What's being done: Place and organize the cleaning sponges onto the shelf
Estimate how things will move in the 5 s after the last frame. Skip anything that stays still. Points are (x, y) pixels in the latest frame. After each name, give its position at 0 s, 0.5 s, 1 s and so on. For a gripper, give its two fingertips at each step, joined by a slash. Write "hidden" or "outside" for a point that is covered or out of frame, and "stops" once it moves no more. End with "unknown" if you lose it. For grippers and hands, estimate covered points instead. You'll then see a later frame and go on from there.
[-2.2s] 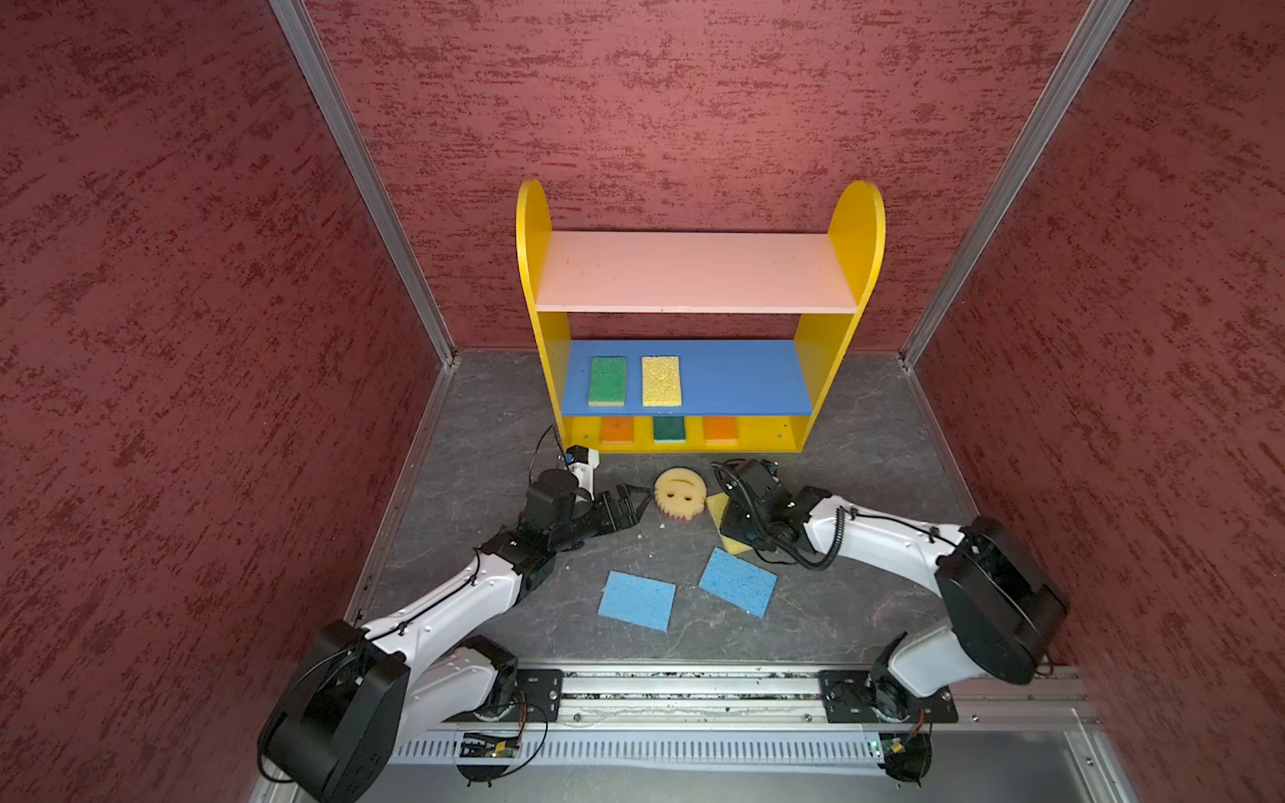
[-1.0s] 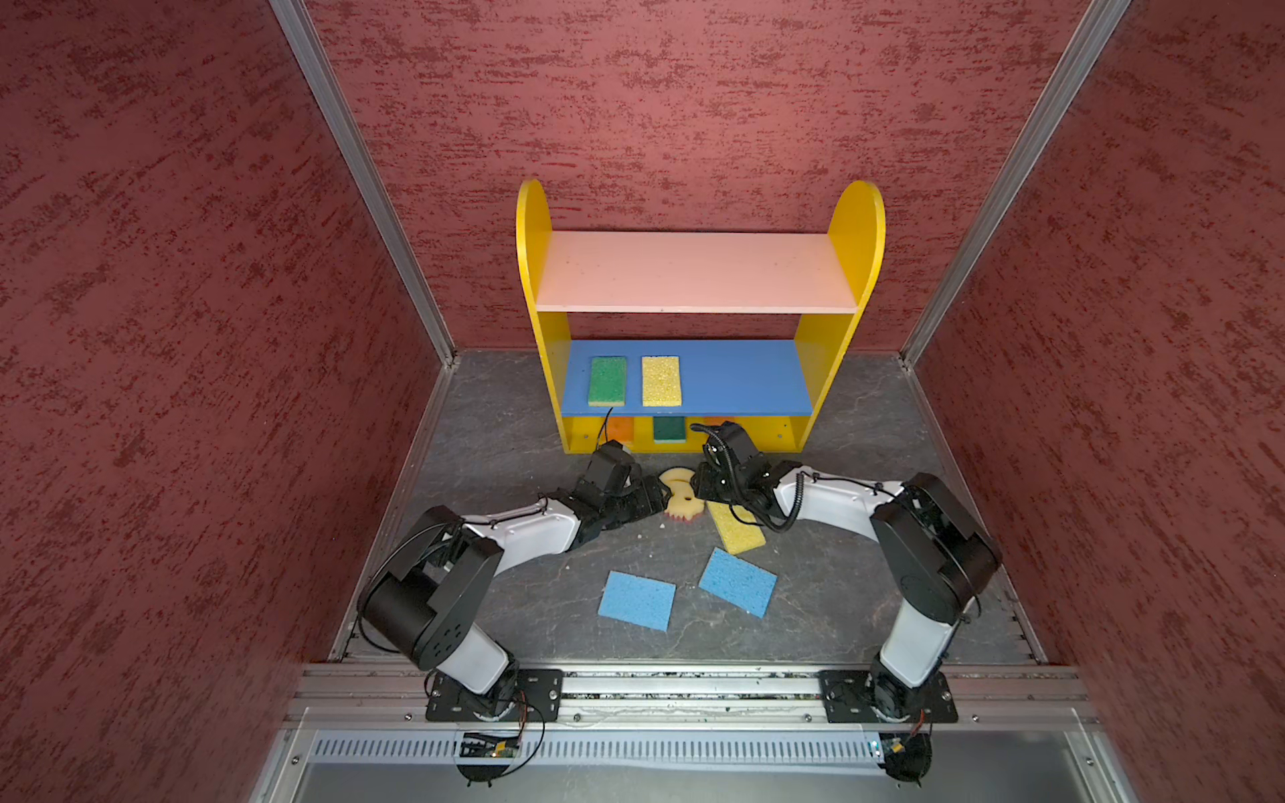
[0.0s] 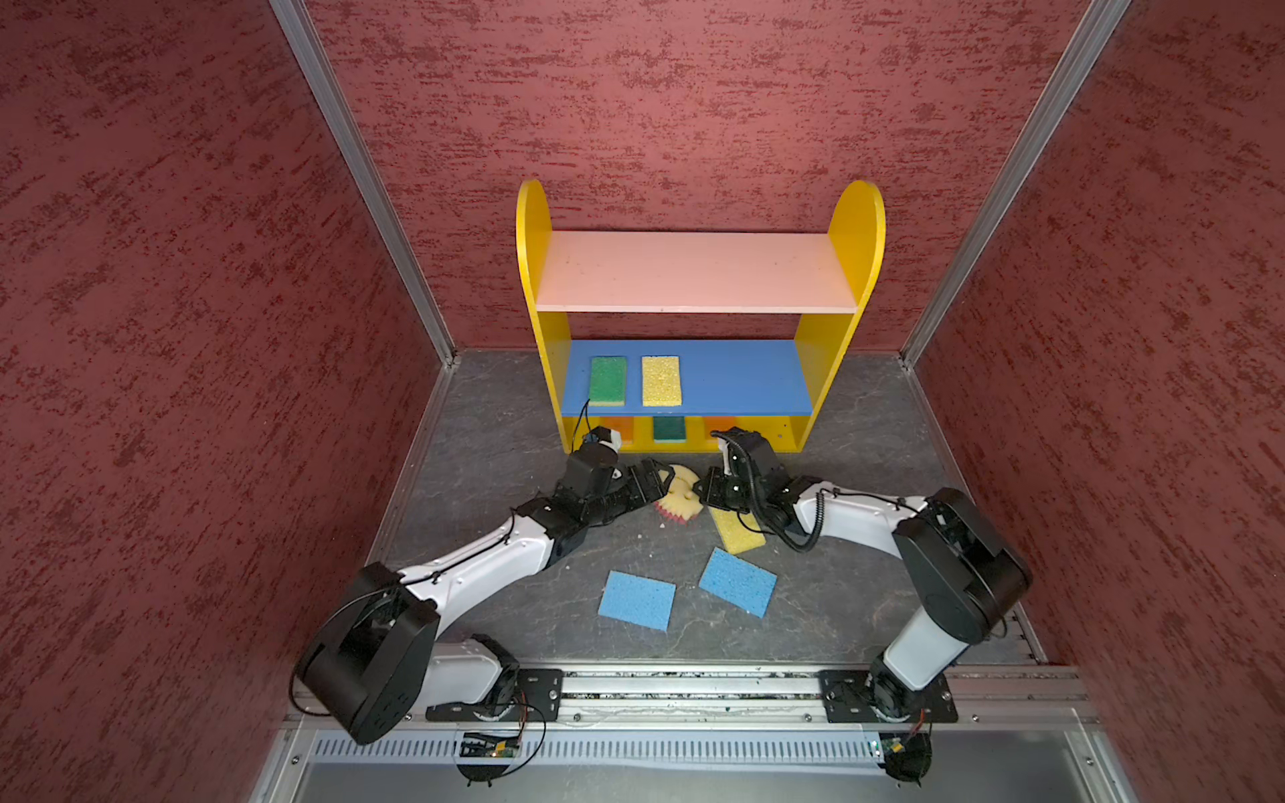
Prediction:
round smiley-face sponge: (679, 492) (679, 485) (679, 484) (679, 488) (678, 484) (677, 476) (679, 468) (689, 456) (721, 440) (719, 412) (717, 391)
robot's left gripper: (637, 488)/(672, 471) (628, 489)/(658, 469) (661, 488)/(675, 477) (666, 485)/(673, 479) (665, 478)/(671, 472) (666, 472)/(672, 466) (661, 476)/(677, 461) (607, 471)/(632, 456) (582, 484)/(607, 465) (570, 493)/(596, 473) (566, 495)/(590, 473)
robot's right gripper: (694, 487)/(694, 488) (697, 472)/(697, 472) (691, 483)/(691, 483) (693, 484)/(707, 489) (686, 488)/(697, 502) (686, 491)/(688, 497) (684, 497)/(684, 497) (701, 470)/(701, 470) (733, 459)/(734, 460) (736, 423)/(737, 423) (729, 408)/(730, 408)

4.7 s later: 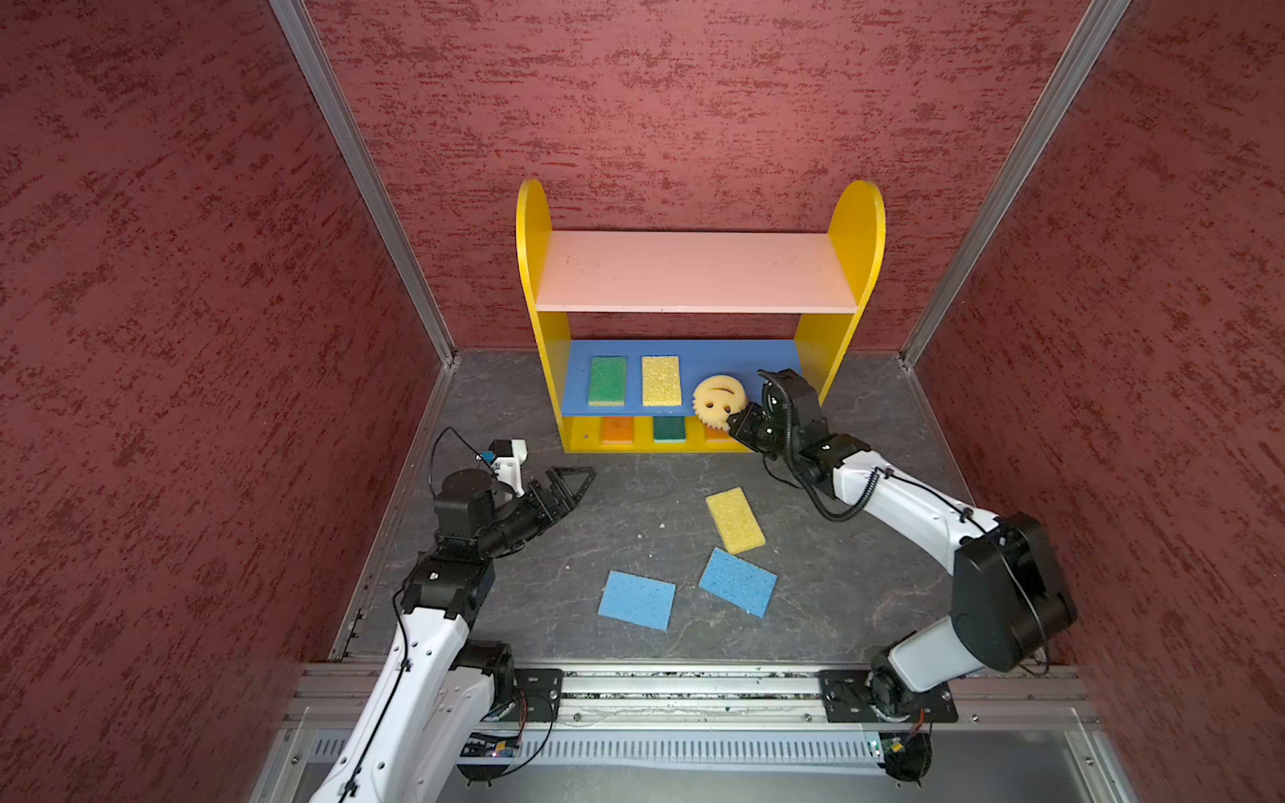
round smiley-face sponge: (719, 401) (719, 389) (723, 384) stops
robot's right gripper: (732, 418)/(732, 418) (728, 402)/(729, 403) (734, 395)/(738, 397) (731, 392)/(744, 401) (735, 390)/(753, 404) (739, 408)/(739, 408) (731, 406)/(731, 406) (729, 403)/(729, 403) (739, 422)/(740, 422) (770, 482)/(786, 491) (766, 565)/(792, 576)

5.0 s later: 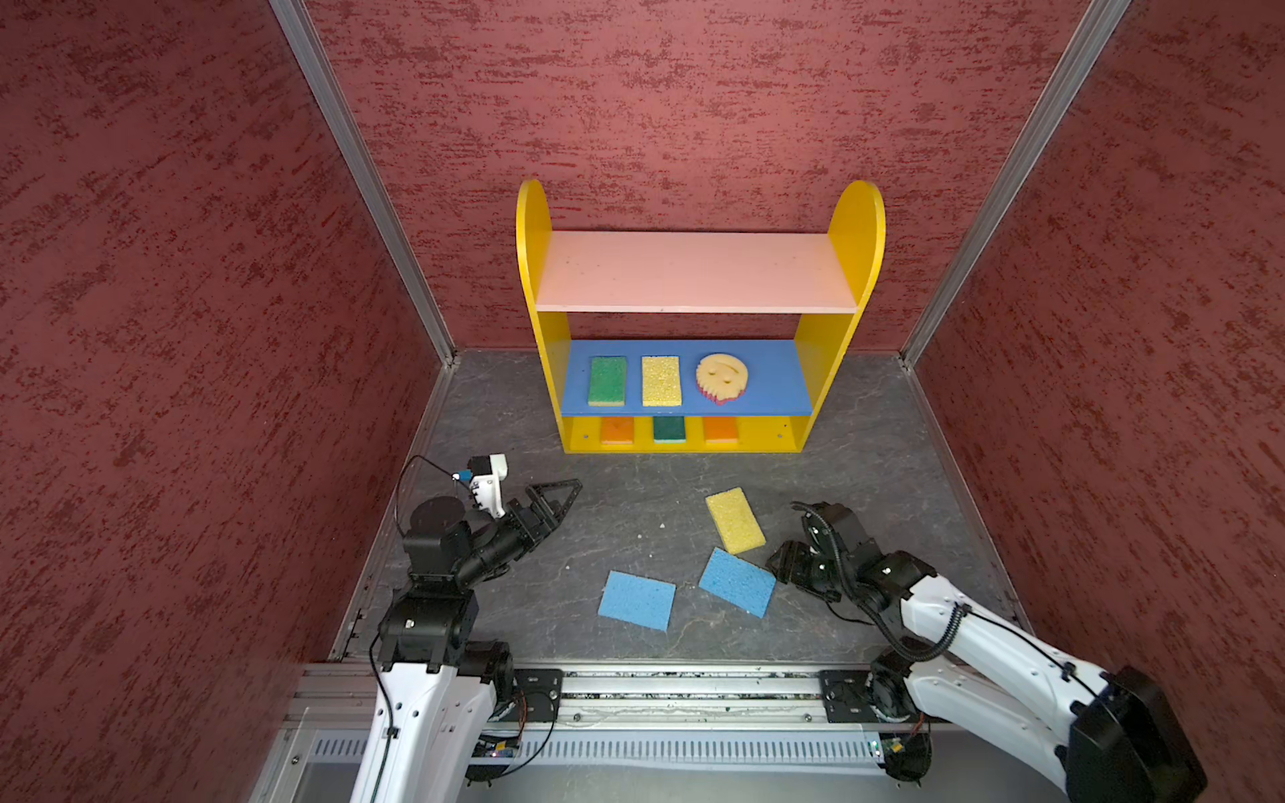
yellow rectangular sponge: (735, 520) (735, 520) (735, 520) (734, 519) (734, 515) (724, 502) (705, 484) (686, 467) (683, 460) stops
robot's left gripper: (560, 504)/(579, 484) (559, 544)/(578, 520) (566, 532)/(584, 503) (581, 521)/(601, 492) (612, 499)/(636, 476) (632, 504)/(660, 484) (665, 479)/(691, 465) (689, 473)/(692, 471) stops
robot's right gripper: (766, 565)/(792, 576) (754, 551)/(781, 561) (739, 531)/(767, 540) (737, 528)/(761, 535) (754, 539)/(754, 539) (744, 504)/(744, 504) (715, 494)/(715, 494) (703, 489)/(707, 490) (695, 474)/(710, 478) (689, 470)/(693, 472) (690, 471)/(692, 472)

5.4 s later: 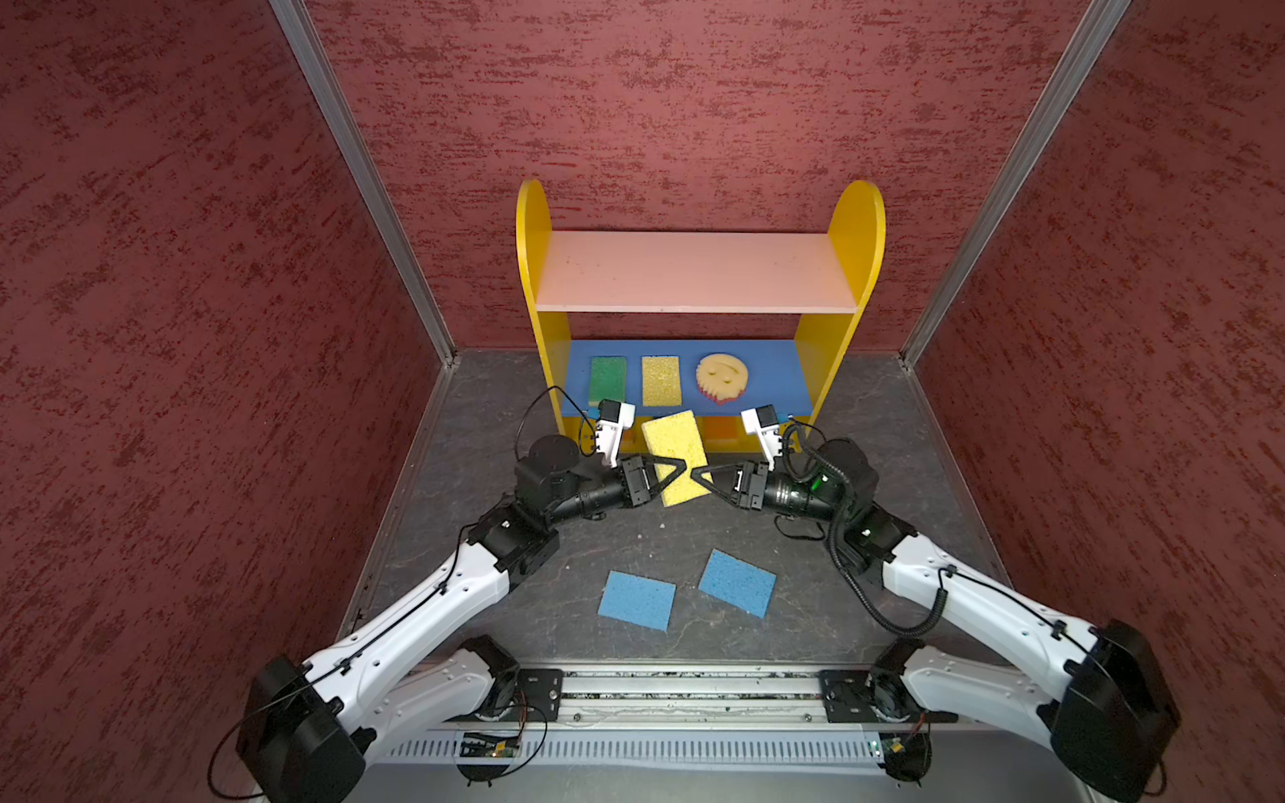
yellow rectangular sponge: (677, 458) (676, 458) (667, 445) (639, 406) (612, 348) (595, 293) (605, 256) (600, 259) stops
robot's left gripper: (683, 465)/(684, 465) (664, 469)/(688, 464) (591, 445)/(620, 439) (554, 450)/(596, 447) (531, 456)/(581, 459) (517, 462)/(570, 467) (508, 458)/(563, 463) (528, 290)/(571, 280) (551, 275)/(580, 252) (568, 282)/(596, 261) (602, 269)/(620, 261)
robot's right gripper: (691, 474)/(691, 474) (691, 476)/(691, 476) (685, 464)/(685, 464) (658, 427)/(658, 427) (630, 369)/(630, 369) (611, 303)/(611, 303) (622, 270)/(622, 270) (616, 276)/(616, 276) stops

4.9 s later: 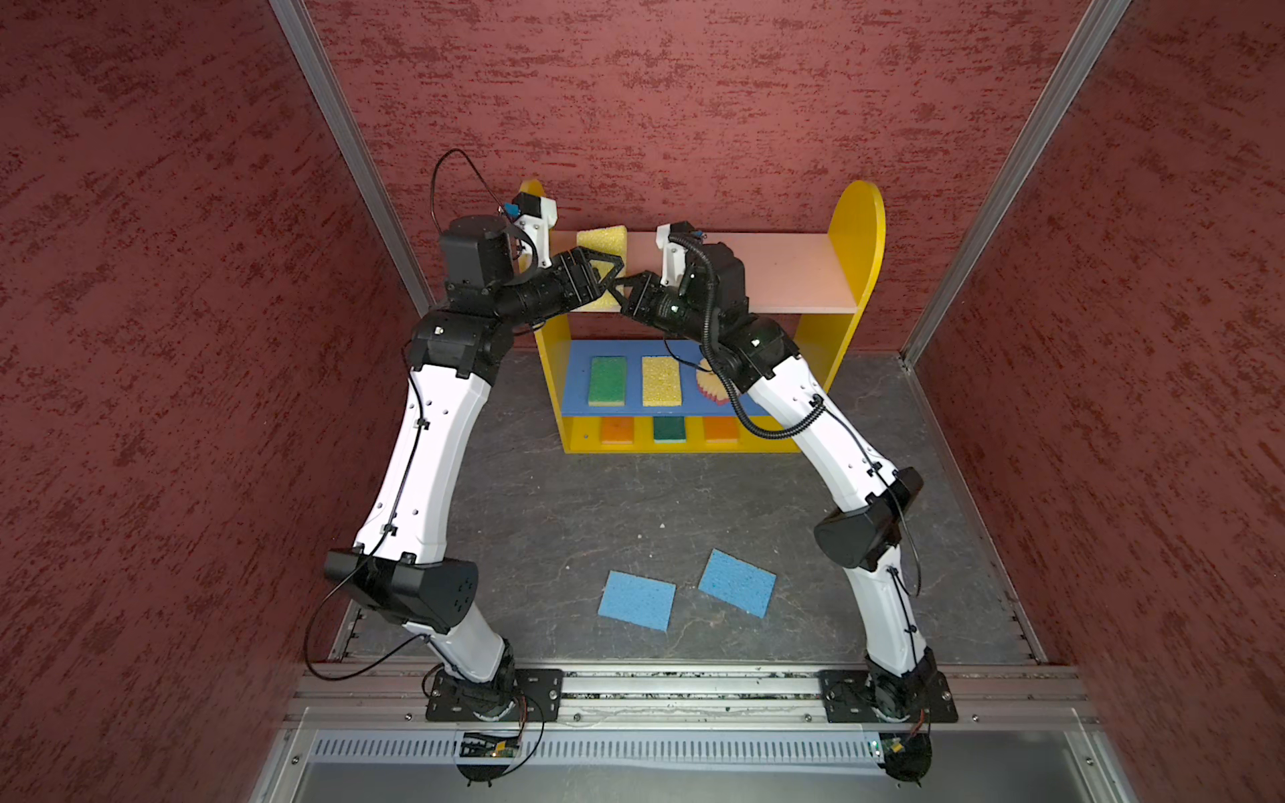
robot's right gripper: (616, 280)/(616, 280) (617, 280)/(617, 280) (612, 276)/(622, 283) (618, 282)/(631, 292) (636, 294)/(636, 294) (602, 307)/(602, 307) (613, 290)/(613, 290) (612, 297)/(612, 297) stops

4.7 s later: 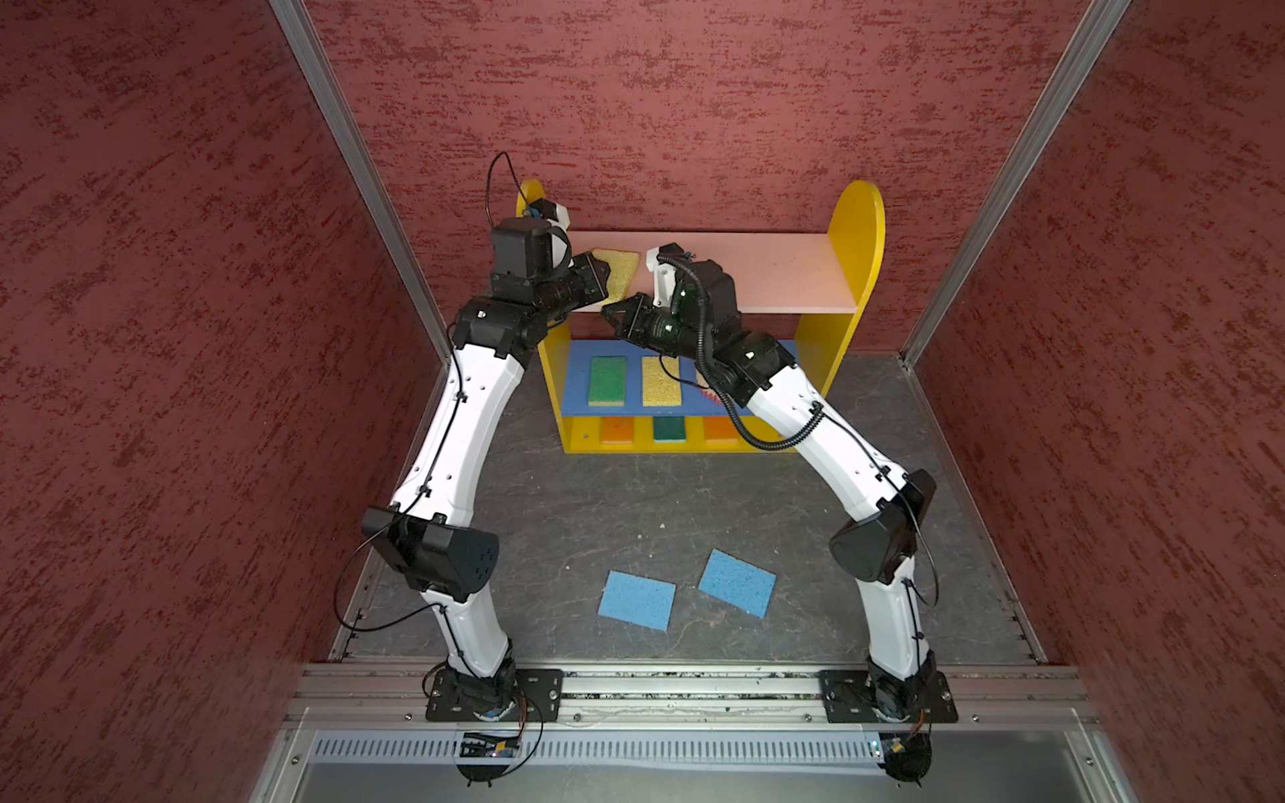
robot's left gripper: (598, 269)/(606, 266) (589, 273)/(602, 267) (568, 257)/(572, 255) (579, 280)/(580, 280) (586, 286)/(587, 286) (587, 285)/(589, 285) (598, 286)/(599, 286) (599, 291)/(601, 291) (599, 288)/(600, 288) (598, 285)/(599, 285) (569, 284)/(573, 281)
robot's right gripper: (610, 305)/(610, 305) (611, 305)/(611, 305) (612, 305)/(612, 305) (619, 293)/(619, 293) (623, 288)/(623, 288) (617, 283)/(617, 283) (629, 293)/(629, 293) (651, 298)/(651, 298) (679, 291)/(679, 291) (682, 304)/(682, 304) (700, 343)/(703, 345)

